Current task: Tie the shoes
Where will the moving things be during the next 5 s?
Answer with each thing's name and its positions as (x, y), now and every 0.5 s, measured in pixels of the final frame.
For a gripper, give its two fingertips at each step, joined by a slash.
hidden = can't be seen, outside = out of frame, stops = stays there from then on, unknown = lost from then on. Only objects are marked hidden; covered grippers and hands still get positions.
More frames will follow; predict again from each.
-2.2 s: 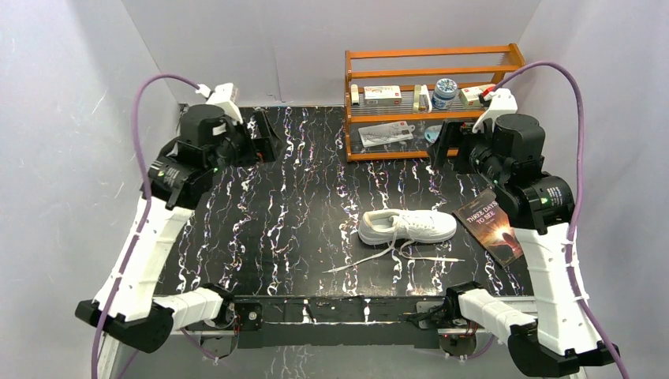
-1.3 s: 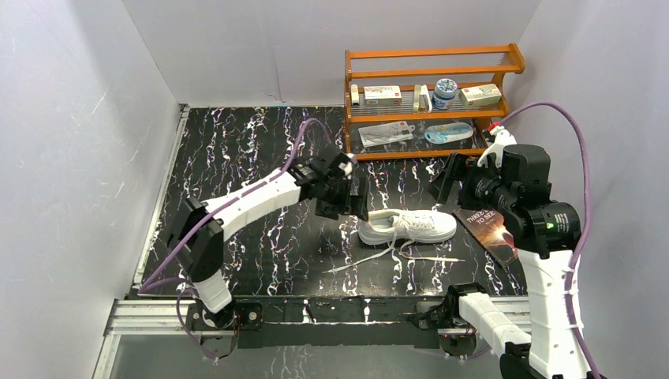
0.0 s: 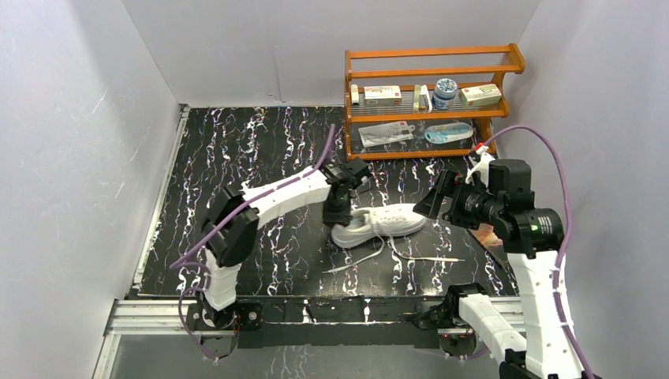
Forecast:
white sneaker with laces: (378, 224) (358, 205) stops
robot's left gripper: (334, 226)/(340, 226) (322, 230)/(327, 226) (316, 228)/(342, 211) (308, 253)/(333, 256) (339, 252)/(347, 257) (349, 251)/(355, 257) (343, 255)/(344, 256) (341, 225)/(342, 226) (313, 208)/(338, 220) (311, 210)/(339, 223) (301, 210)/(330, 222)
robot's right gripper: (415, 207)/(441, 214) (397, 216)/(416, 222) (378, 224)/(396, 230) (390, 221)/(413, 224) (392, 221)/(416, 224) (391, 221)/(414, 225) (395, 225)/(417, 227) (377, 241)/(399, 239) (358, 242)/(376, 244) (358, 263)/(370, 266) (369, 265)/(369, 265)

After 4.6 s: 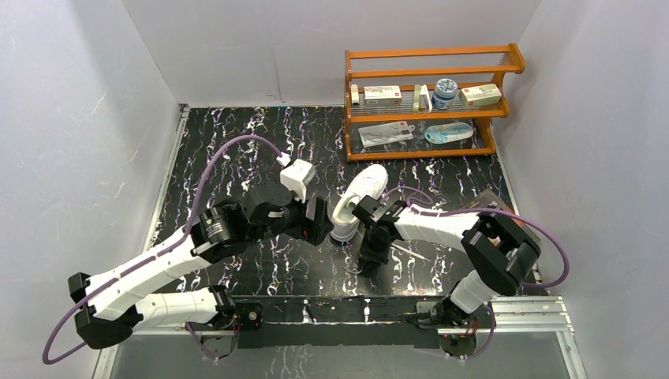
white sneaker with laces: (358, 202) (358, 202) (358, 202) (358, 202) (358, 202) (357, 208) (357, 214) stops
robot's left gripper: (305, 210)/(333, 223) (305, 206)/(334, 217) (310, 198)/(334, 192) (327, 211)/(345, 208) (335, 216)/(339, 215) (338, 234)/(349, 229) (325, 217)/(349, 212) (314, 199)/(341, 196) (306, 190)/(334, 188) (298, 182)/(327, 179) (293, 170)/(323, 166)
robot's right gripper: (361, 269)/(363, 269) (367, 231)/(367, 231) (385, 170)/(385, 170) (409, 158)/(409, 158) (412, 158)/(412, 158) (422, 154)/(422, 154) (423, 177)/(439, 177) (390, 232)/(409, 228) (382, 242)/(401, 238) (400, 246)/(401, 246) (394, 211)/(394, 211)

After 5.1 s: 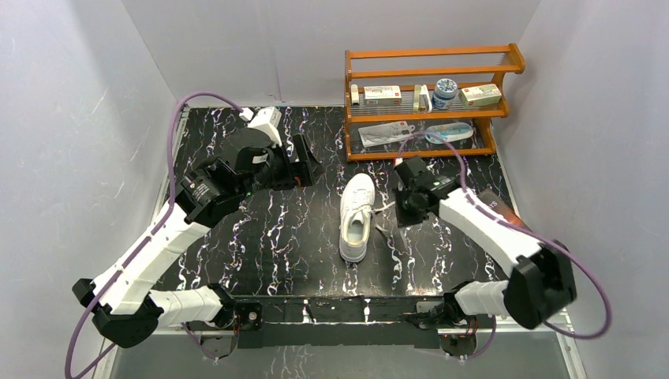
robot's left gripper: (294, 171)/(324, 167) (280, 173)/(311, 167) (273, 180)/(304, 174) (304, 191)/(331, 190) (314, 191)/(332, 198) (340, 203)/(342, 207) (346, 205)/(347, 207) (351, 205)/(351, 206) (351, 191)/(351, 192) stops
robot's right gripper: (399, 225)/(399, 225) (332, 175)/(332, 175) (290, 181)/(301, 181) (381, 170)/(397, 171) (386, 174)/(400, 173) (388, 181)/(402, 180) (387, 187)/(402, 188) (390, 187)/(405, 189) (404, 193)/(420, 188) (401, 196)/(412, 188) (405, 193)/(405, 193)

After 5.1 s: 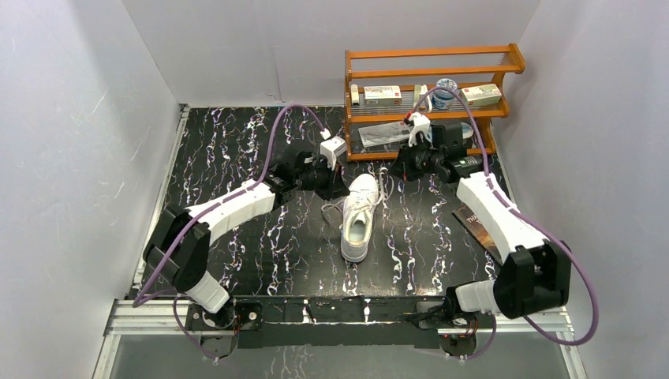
robot's left gripper: (350, 192)/(350, 192) (352, 193)/(353, 194) (353, 194)/(354, 194) (360, 194)/(361, 194) stops
robot's right gripper: (387, 172)/(387, 172) (361, 161)/(361, 161) (358, 153)/(358, 153) (360, 151)/(360, 151) (360, 152)/(360, 152) (360, 152)/(360, 152) (360, 150)/(360, 150) (360, 148)/(360, 148) (360, 148)/(360, 148) (362, 151)/(362, 151) (358, 184)/(358, 184)

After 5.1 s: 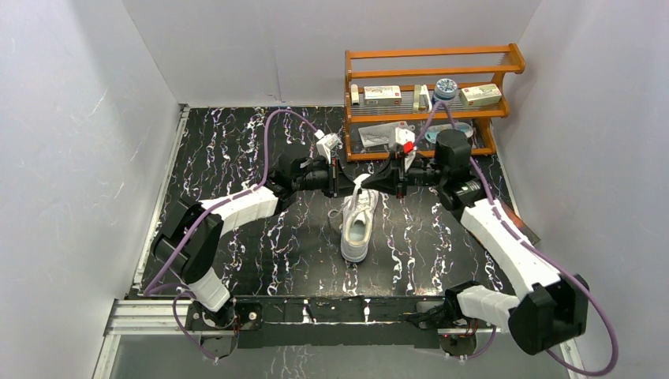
robot's right gripper: (360, 183)/(360, 183) (356, 189)/(356, 189) (358, 195)/(358, 195) (357, 199)/(357, 199) (358, 192)/(358, 192) (360, 196)/(360, 196) (364, 197)/(364, 197) (360, 198)/(360, 198) (368, 200)/(370, 197) (364, 205)/(379, 178) (401, 191)/(419, 183)

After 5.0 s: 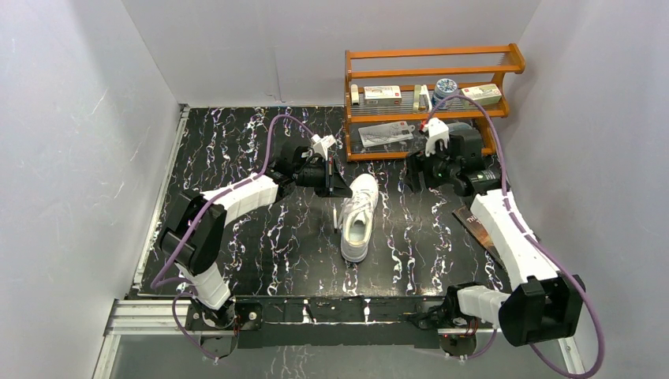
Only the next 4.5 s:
robot's left gripper: (354, 194)/(354, 194) (352, 194)/(352, 194) (352, 192)/(353, 192) (353, 192)/(353, 192) (351, 194)/(351, 193) (338, 195)/(347, 194) (326, 211)/(336, 209) (337, 216)/(345, 217) (334, 221)/(339, 225) (337, 221)/(338, 222)
robot's right gripper: (402, 180)/(423, 171) (384, 201)/(390, 194) (372, 207)/(374, 201) (369, 205)/(369, 205) (383, 204)/(383, 204) (418, 193)/(418, 193) (436, 193)/(436, 193) stops

